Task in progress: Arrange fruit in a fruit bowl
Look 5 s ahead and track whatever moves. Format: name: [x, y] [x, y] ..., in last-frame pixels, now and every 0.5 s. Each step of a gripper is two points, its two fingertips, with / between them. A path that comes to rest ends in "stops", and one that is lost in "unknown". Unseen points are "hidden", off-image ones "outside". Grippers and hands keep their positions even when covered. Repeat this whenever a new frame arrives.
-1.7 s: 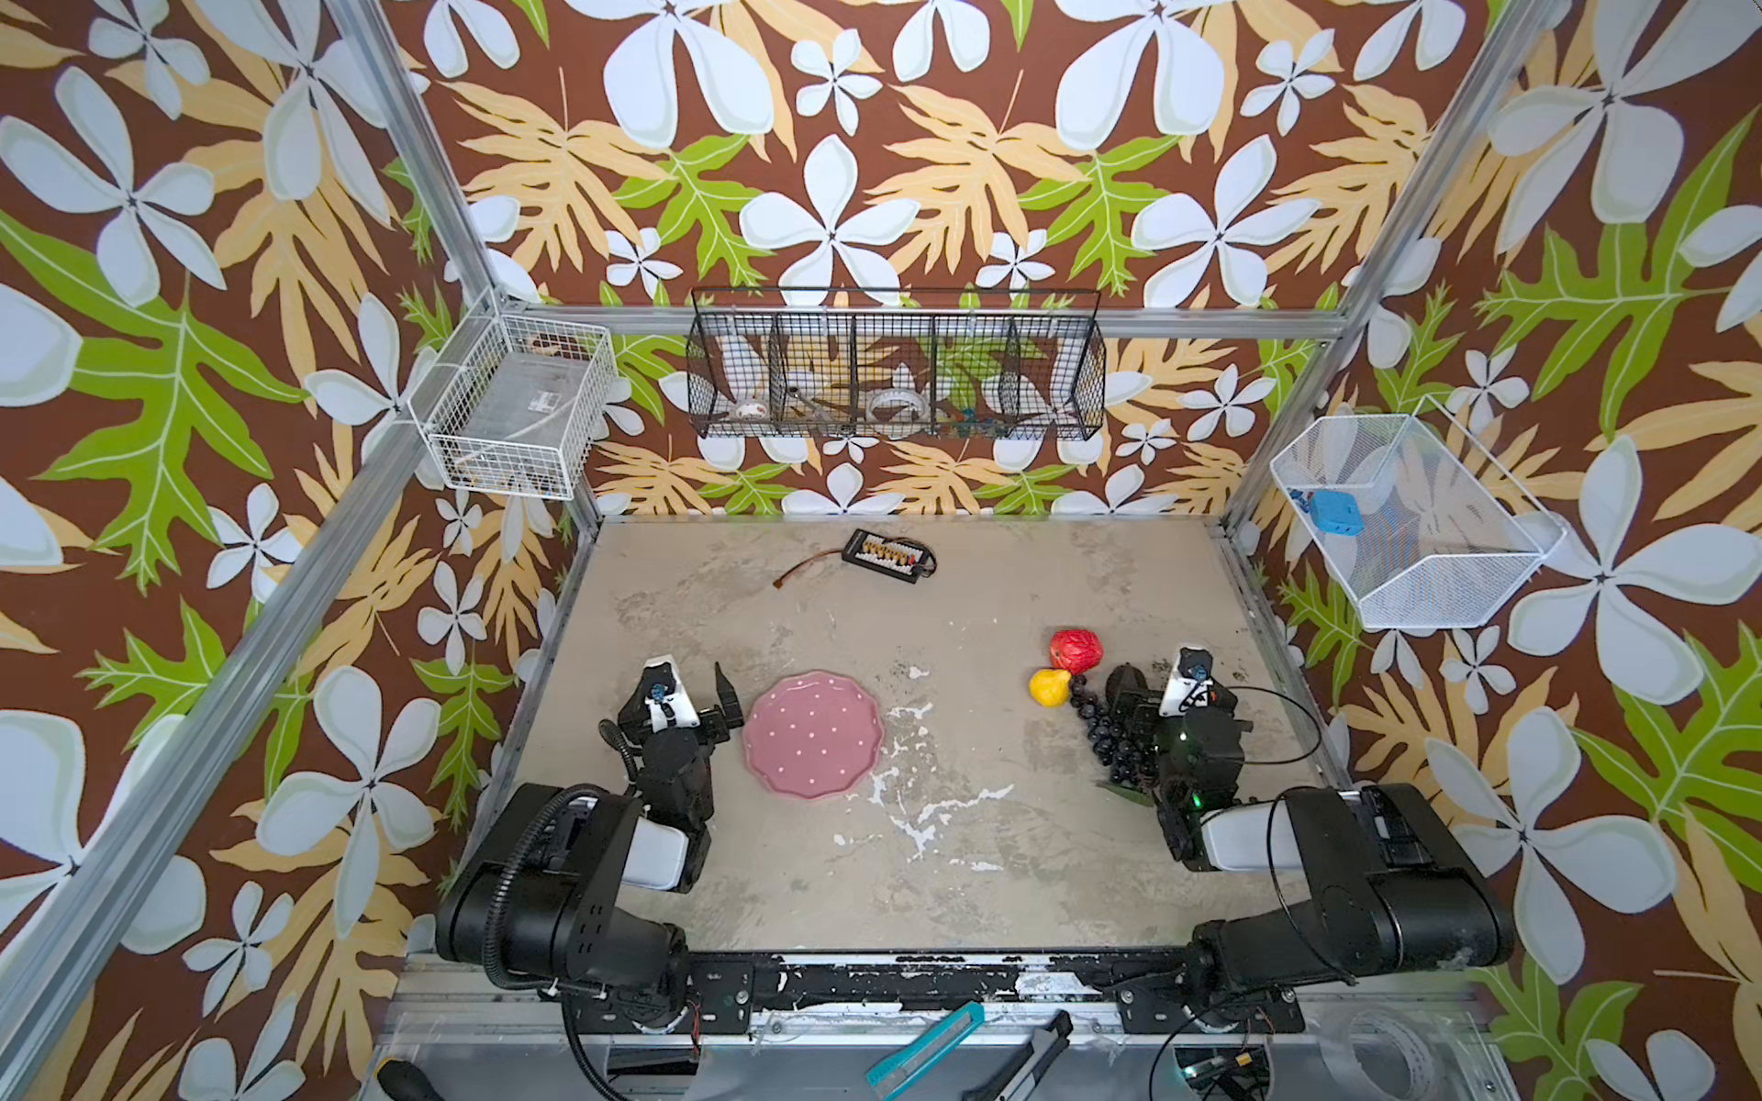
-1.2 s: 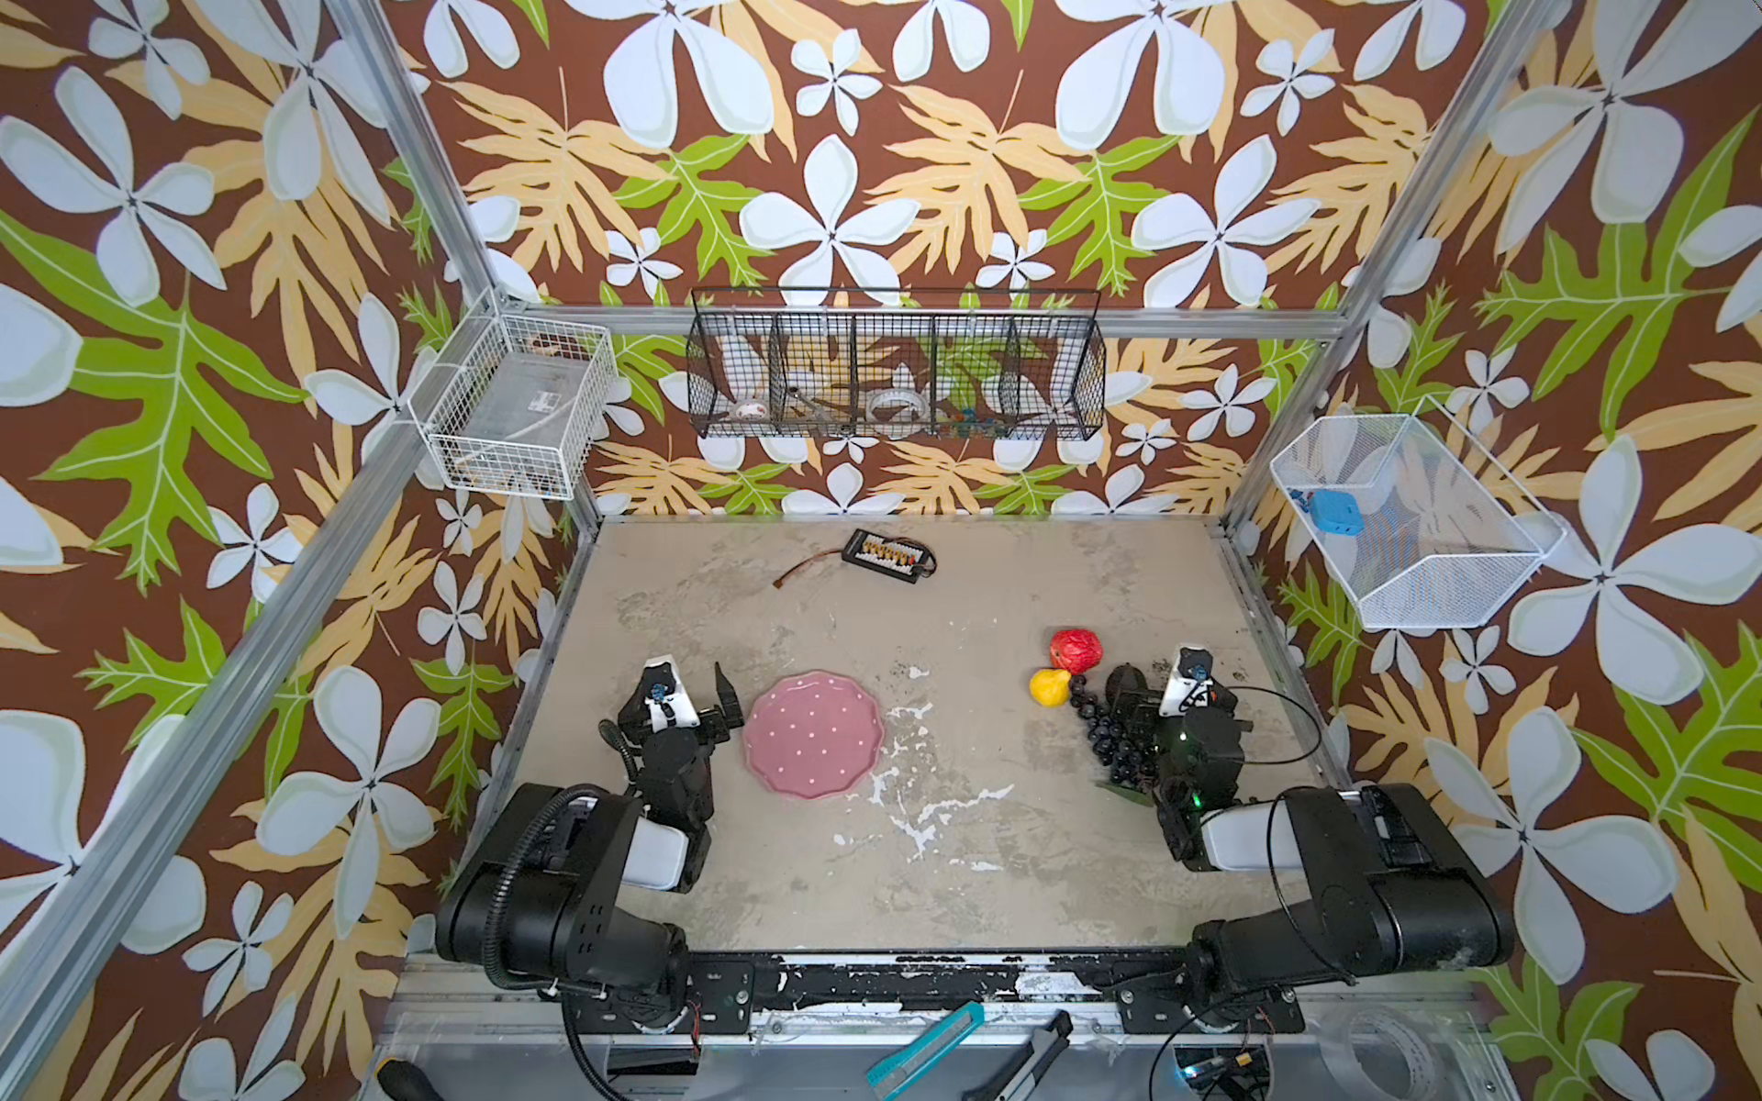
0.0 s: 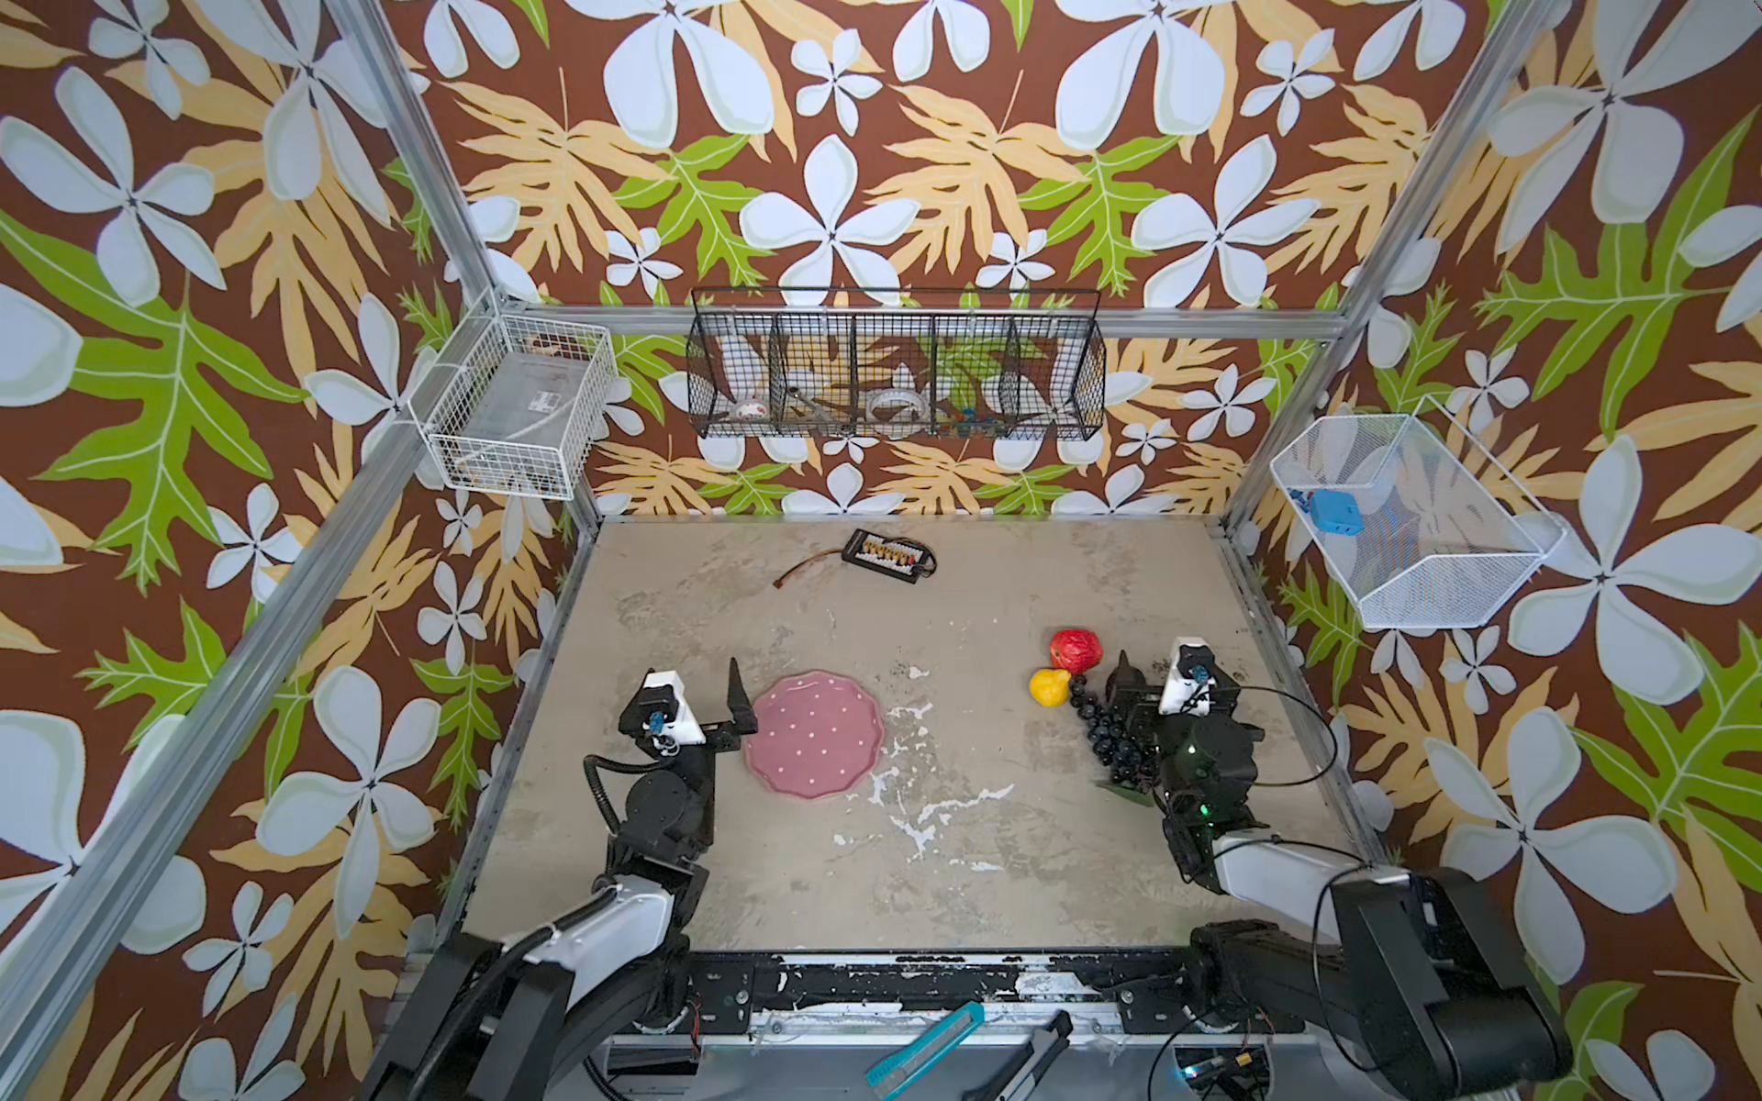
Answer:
pink polka-dot bowl: [812, 732] [812, 732] [812, 732] [812, 732] [815, 732] [831, 729] [882, 712] [903, 705] [903, 705] [910, 705] [933, 705]
robot's left gripper: [653, 671]/[731, 661] [672, 653]/[717, 617] [731, 700]/[779, 669] [829, 721]/[885, 704] [855, 721]/[911, 706] [887, 717]/[943, 706] [949, 699]/[1004, 691] [945, 667]/[1004, 660] [810, 696]/[869, 676] [841, 708]/[895, 690] [874, 709]/[927, 694]
robot's right gripper: [1125, 654]/[1200, 657] [1166, 588]/[1241, 604] [1102, 659]/[1157, 679] [1059, 678]/[1112, 688] [1053, 688]/[1107, 695] [1060, 691]/[1116, 701] [1077, 690]/[1137, 703] [1073, 695]/[1133, 707] [1040, 702]/[1095, 710] [1034, 709]/[1088, 717] [1053, 703]/[1112, 714]

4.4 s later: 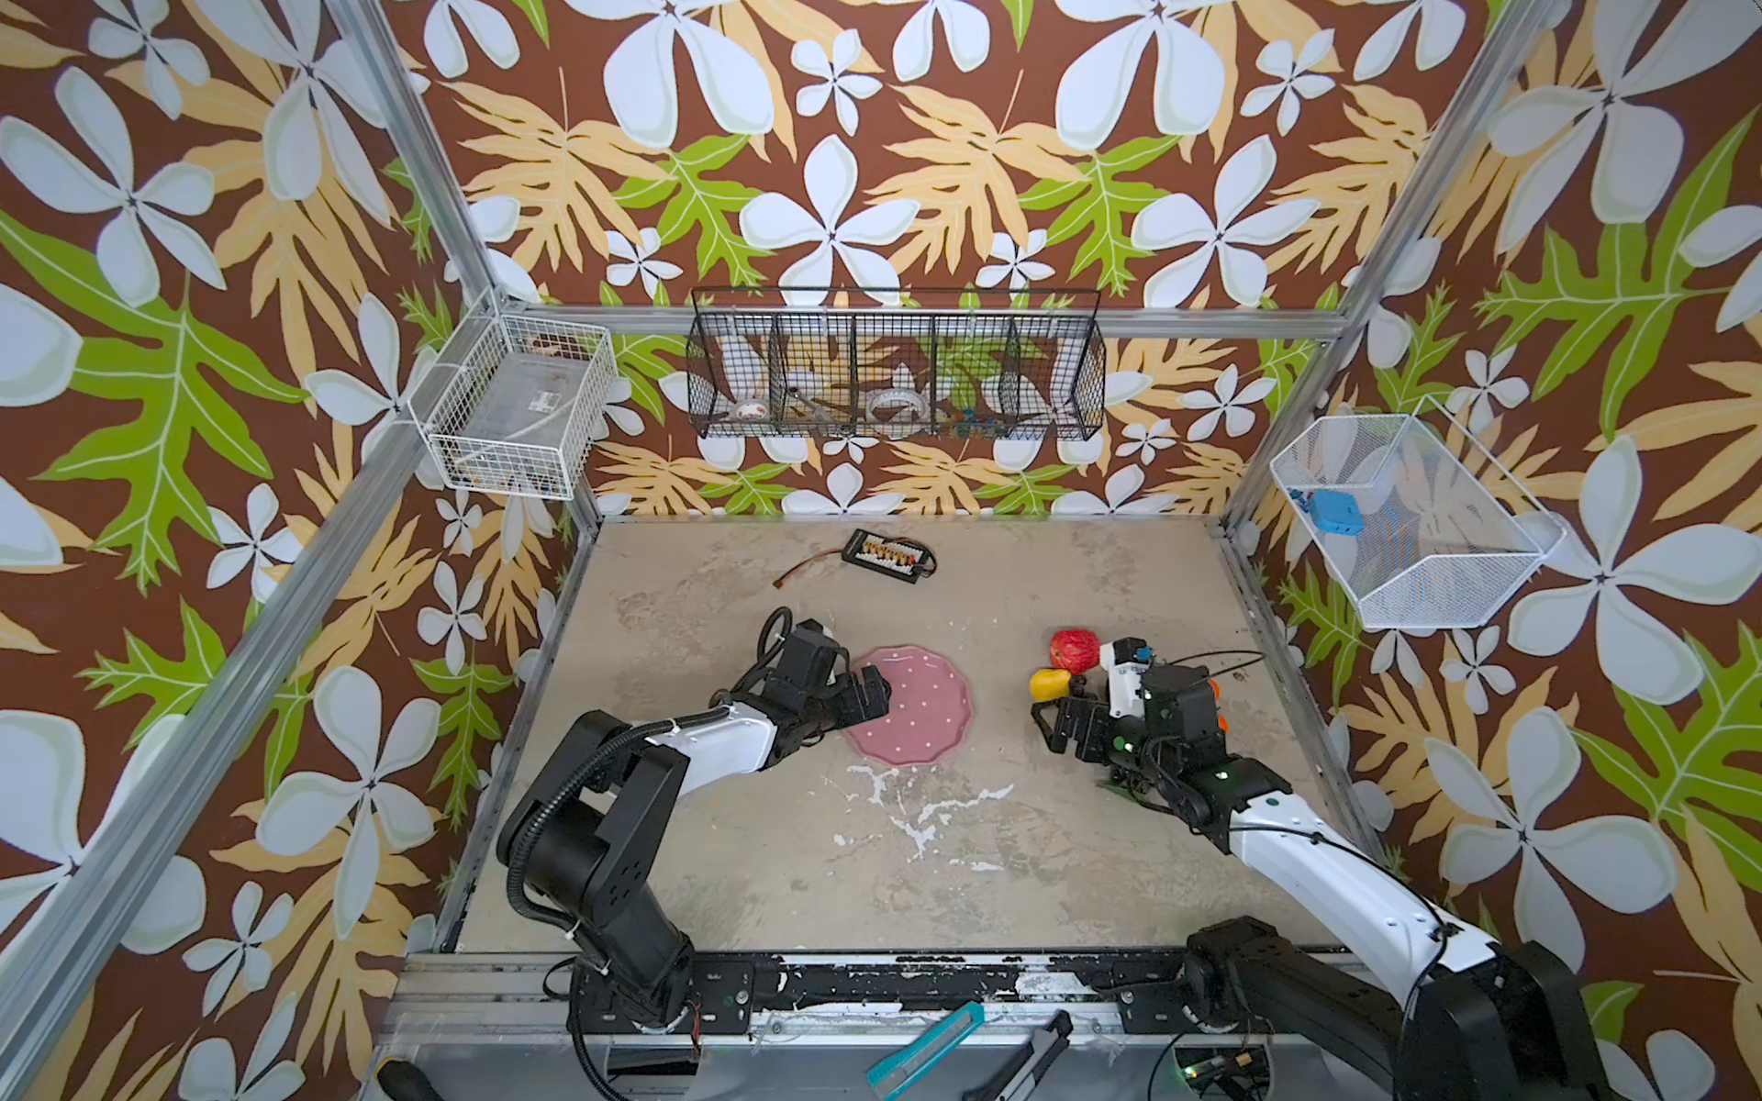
yellow lemon: [1049, 685] [1049, 685] [1049, 685] [1049, 685] [1049, 685] [1049, 685] [1048, 686] [1046, 686] [1027, 672] [970, 655] [942, 661]
robot's left gripper: [835, 707]/[890, 689] [872, 708]/[926, 693] [840, 729]/[895, 716] [775, 742]/[837, 737] stops
robot's right gripper: [1033, 709]/[1087, 717] [1049, 704]/[1108, 715] [1057, 678]/[1108, 690] [1051, 667]/[1084, 677] [1058, 664]/[1078, 669] [1059, 667]/[1074, 672] [1054, 669]/[1069, 674] [1047, 671]/[1058, 673] [1035, 652]/[1045, 653] [962, 635]/[973, 634] [935, 646]/[946, 644]

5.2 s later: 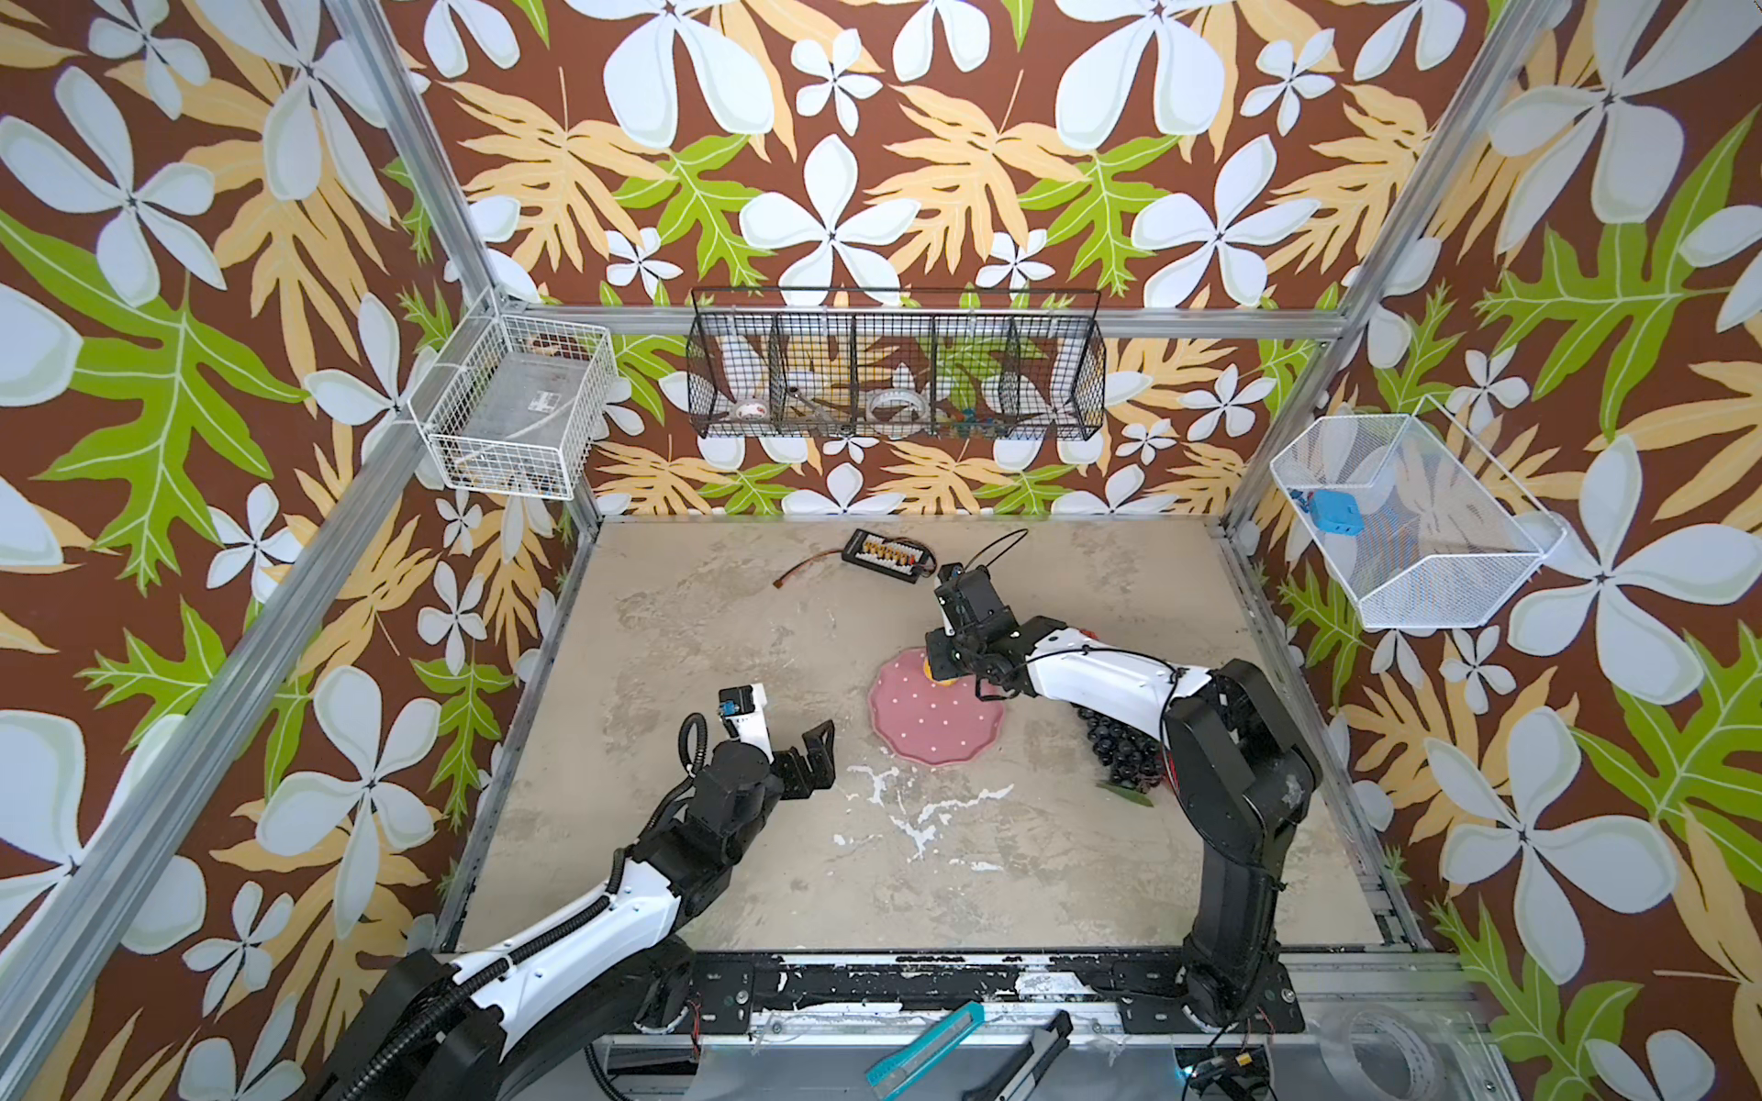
red apple: [1074, 650] [1074, 650] [1074, 650] [1074, 650] [1074, 650] [1069, 650] [1059, 642] [1054, 636] [1050, 634] [1027, 628] [969, 678]
robot's left gripper: [769, 732]/[832, 726] [769, 734]/[832, 728] [770, 733]/[832, 727] [769, 731]/[831, 726] [768, 732]/[830, 726] [768, 732]/[830, 726] [768, 732]/[830, 726] [767, 731]/[830, 725] [767, 731]/[829, 725] [773, 730]/[835, 723] [822, 681]/[876, 673]
robot's right gripper: [937, 648]/[948, 646] [934, 646]/[950, 642] [923, 639]/[959, 632] [979, 613]/[1025, 614] [1037, 625]/[1089, 641] [1035, 638]/[1089, 661] [1030, 631]/[1082, 650] [1028, 624]/[1077, 639] [1038, 636]/[1076, 647] [1005, 632]/[1046, 635] [948, 690]/[981, 669]

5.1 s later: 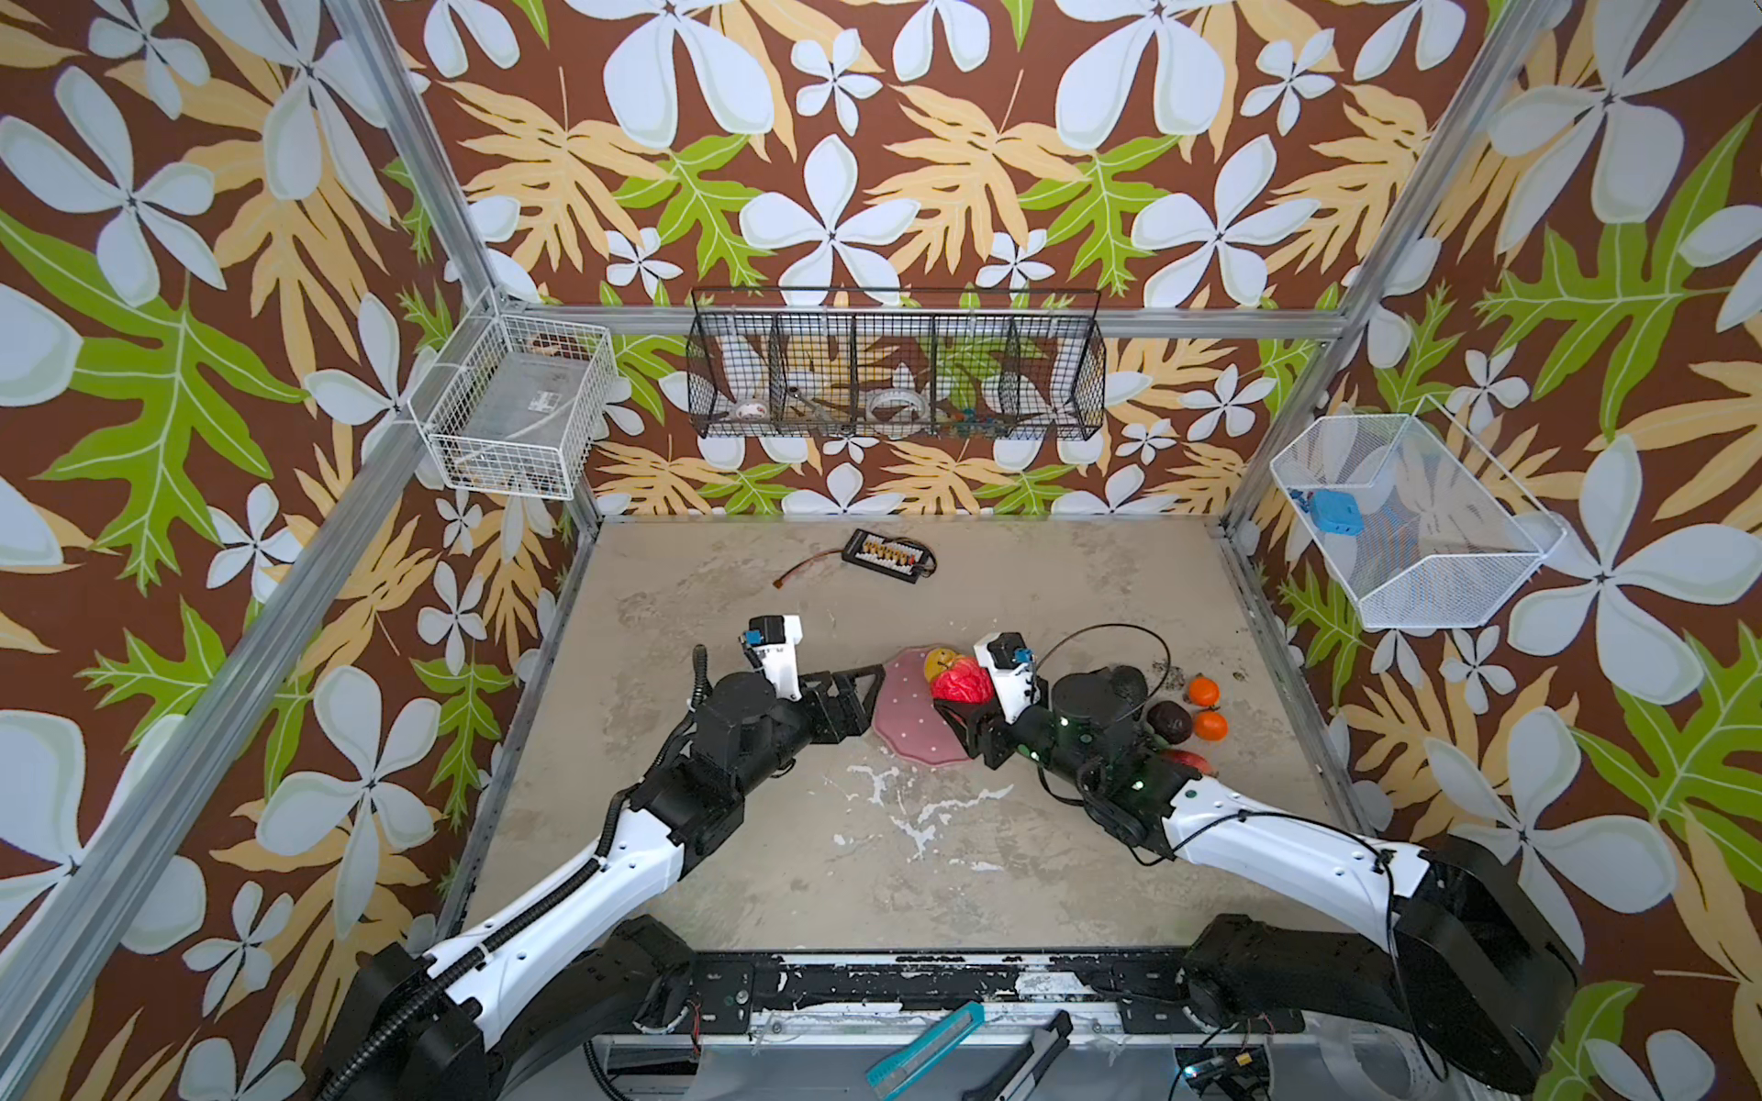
red apple: [958, 688] [944, 705] [931, 721] [925, 723] [920, 724] [917, 727] [906, 702] [895, 684] [896, 672] stops
robot's left gripper: [832, 676]/[882, 671] [872, 692]/[904, 691] [888, 704]/[907, 703] [896, 705]/[906, 705] [899, 706]/[905, 706] [902, 705]/[904, 705] [889, 680]/[892, 680] [884, 665]/[888, 665] [898, 655]/[902, 656] stops
robot's right gripper: [937, 701]/[970, 676] [916, 736]/[945, 702] [906, 741]/[935, 705] [902, 743]/[931, 707] [899, 744]/[927, 707] [895, 745]/[927, 705] [909, 736]/[964, 683] [1002, 697]/[1076, 678] [1017, 711]/[1091, 697] stops

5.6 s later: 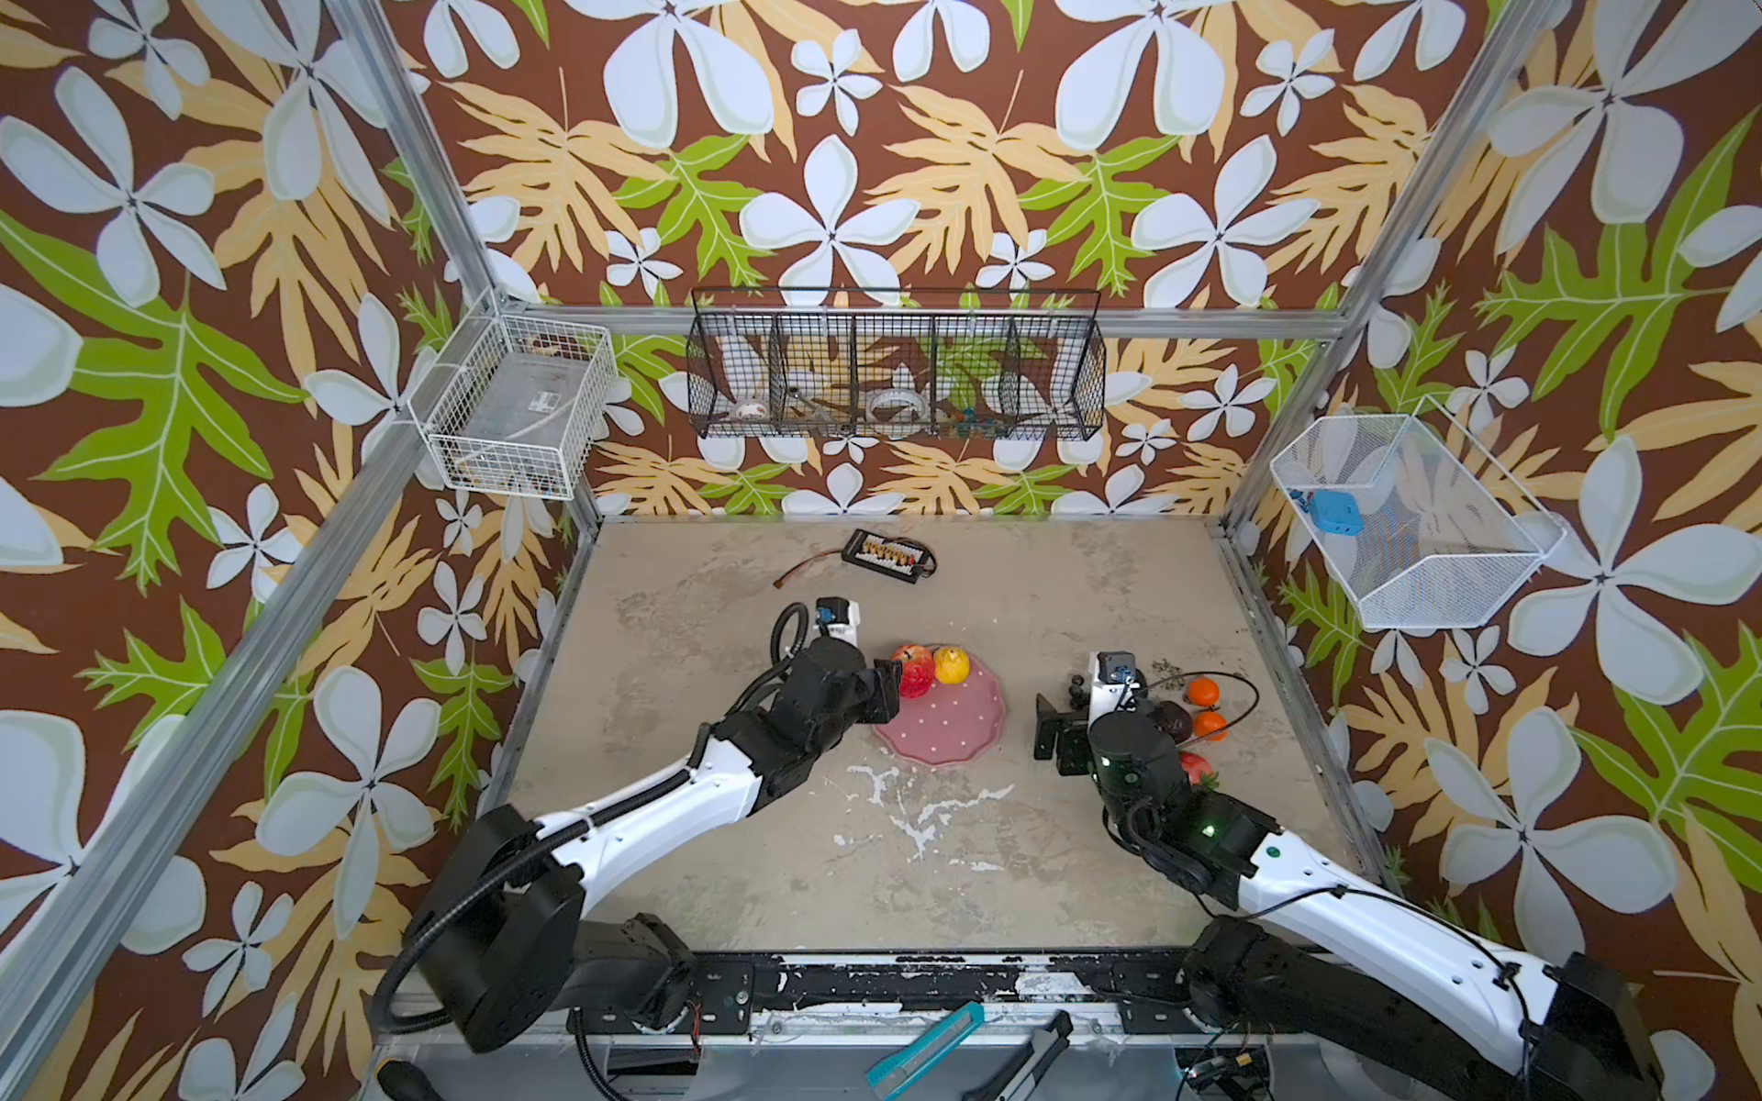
red strawberry: [1189, 773] hidden [1189, 773] [1189, 773] [1189, 773] [1189, 773] [1189, 773] [1189, 773] [1189, 773] [1193, 764] [1155, 738]
robot's left gripper: [863, 666]/[902, 665] [812, 729]/[861, 729] stops
robot's right gripper: [1038, 698]/[1114, 694] [1112, 679]/[1184, 698] [1187, 710]/[1251, 751] [1179, 743]/[1237, 787] [1177, 752]/[1225, 791] [1170, 745]/[1216, 783] [1172, 754]/[1208, 785] [1182, 742]/[1216, 770] [1172, 754]/[1210, 785] [1176, 746]/[1207, 772] [1185, 717]/[1217, 741]

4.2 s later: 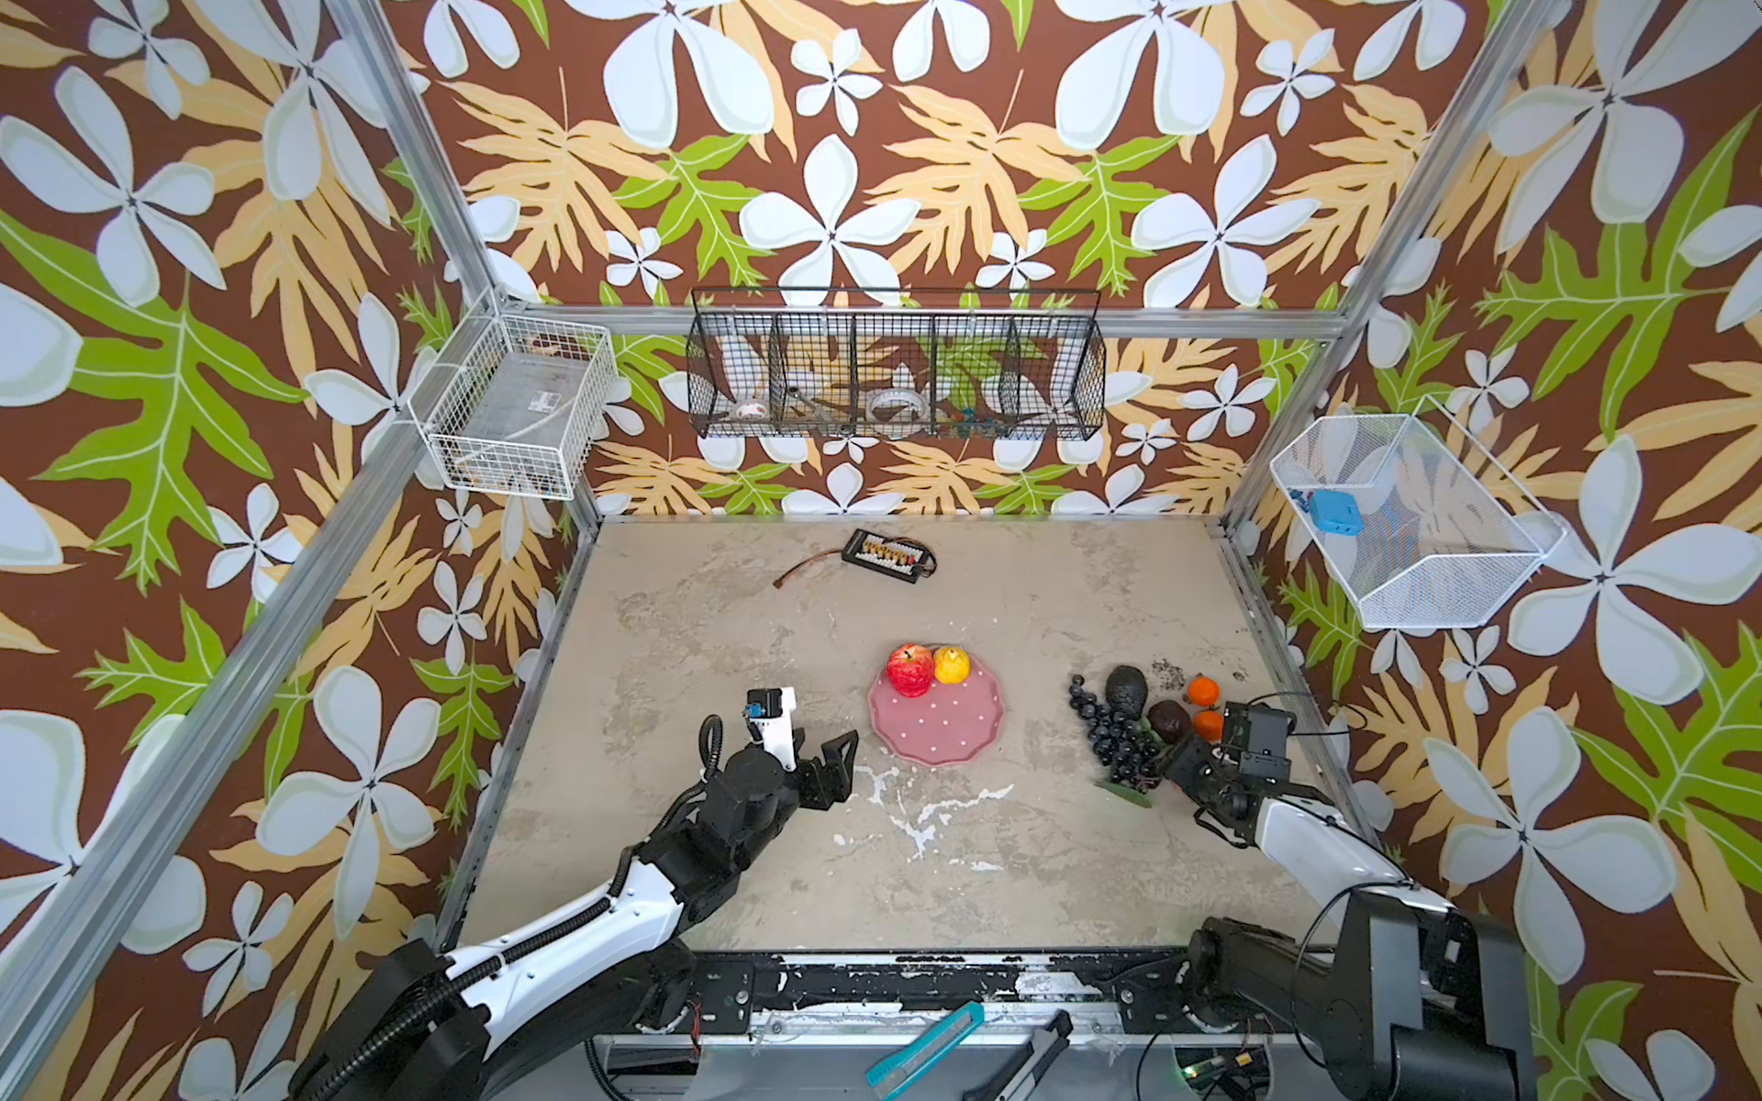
red strawberry: [1189, 773] [1195, 757] [1128, 725] [1062, 693] [997, 685] [987, 690] stops
robot's right gripper: [1168, 755]/[1204, 785] [1179, 741]/[1210, 767] [1163, 695]/[1197, 715] [1061, 672]/[1093, 676] [978, 689]/[1008, 682] [967, 693]/[996, 685] [967, 696]/[999, 686] [965, 694]/[1004, 682] [961, 695]/[1005, 682] [956, 692]/[1007, 676] [1009, 652]/[1063, 645]

